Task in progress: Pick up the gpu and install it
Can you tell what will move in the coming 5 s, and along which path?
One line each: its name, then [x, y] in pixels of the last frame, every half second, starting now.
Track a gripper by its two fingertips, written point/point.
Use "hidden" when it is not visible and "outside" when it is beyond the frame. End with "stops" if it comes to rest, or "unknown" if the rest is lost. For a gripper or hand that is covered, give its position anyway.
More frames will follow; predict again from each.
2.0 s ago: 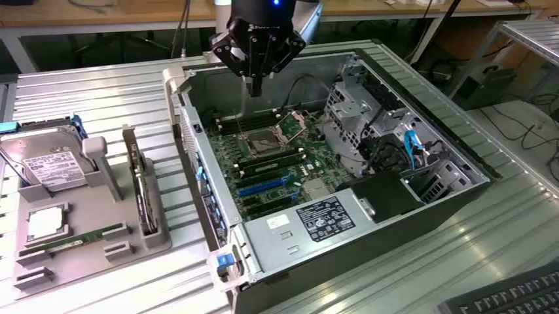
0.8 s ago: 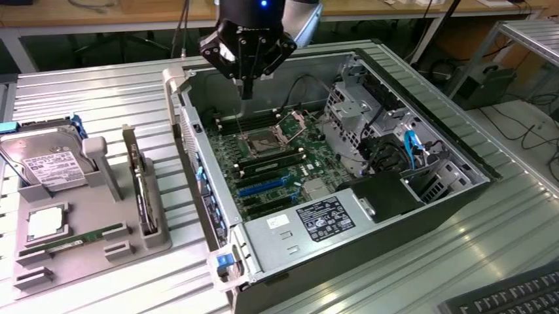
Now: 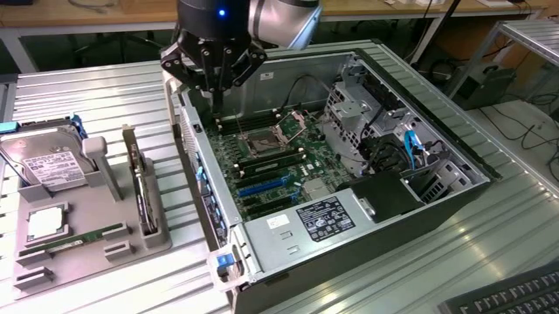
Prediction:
gripper: [216, 109]/[214, 109] [205, 115]/[203, 116] [190, 122]/[188, 122] [172, 129]/[169, 129] [154, 138]/[151, 138] [137, 146]/[135, 146] [130, 150]/[127, 150] [130, 150]/[127, 150] [130, 150]/[127, 150] [140, 148]/[117, 152] [144, 154]/[117, 159]

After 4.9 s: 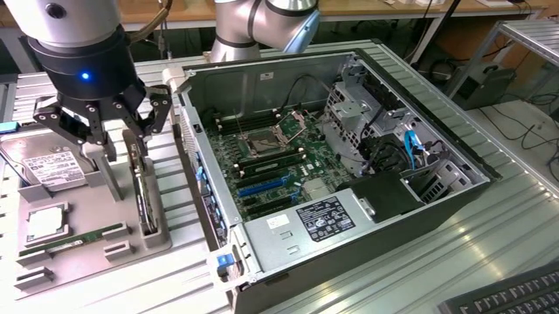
gripper: [144, 152]/[116, 157] [145, 158]/[118, 163] [147, 162]/[120, 167] [148, 167]/[122, 172] [149, 171]/[124, 176] [150, 175]/[125, 180] [151, 178]/[126, 183] [150, 182]/[126, 188] [150, 186]/[126, 192] stops

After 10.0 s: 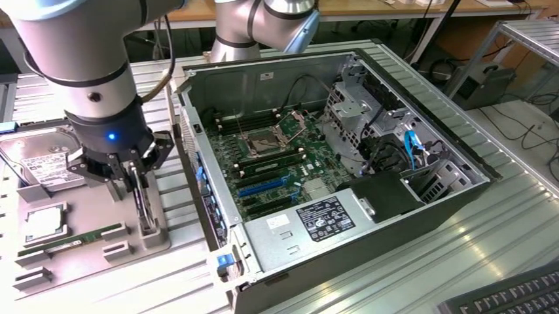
graphics card: [139, 183] [135, 173] [134, 162] [138, 150] [142, 139] [151, 128] [166, 117] [186, 106] [209, 99] [234, 98] [253, 99]
gripper: [143, 184]/[132, 187] [140, 175]/[128, 178] [138, 164]/[126, 167] [139, 154]/[126, 157] [146, 136]/[133, 139] [156, 123]/[143, 126] [172, 108]/[158, 111] [194, 92]/[180, 94] [215, 87]/[202, 89] [237, 86]/[225, 88] [258, 89]/[246, 91]

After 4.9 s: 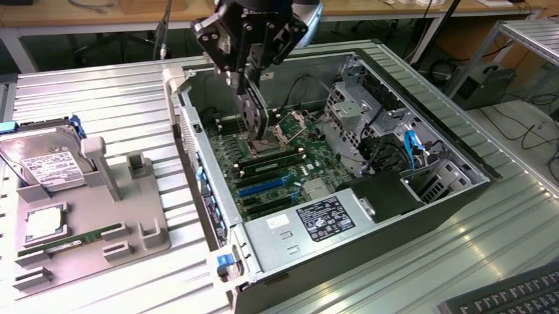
graphics card: [250, 99] [266, 100] [281, 101] [287, 102] [290, 103] [290, 103] [290, 103] [289, 103] [288, 103] [286, 104] [283, 105]
gripper: [255, 89]/[243, 91] [272, 92]/[261, 94] [286, 95]/[275, 97] [297, 98]/[288, 100] [297, 98]/[288, 100] [297, 98]/[288, 100] [297, 98]/[288, 100] [296, 99]/[287, 101] stops

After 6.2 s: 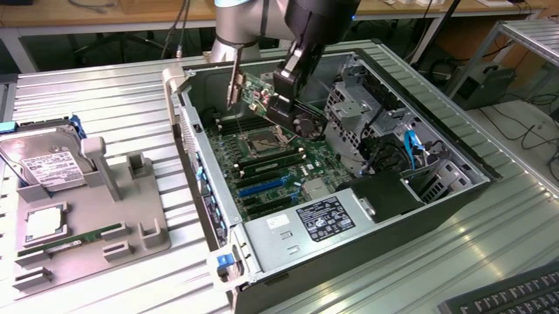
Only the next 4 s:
graphics card: [278, 106] [277, 108] [276, 109] [275, 110] [275, 112] [275, 114] [275, 115] stops

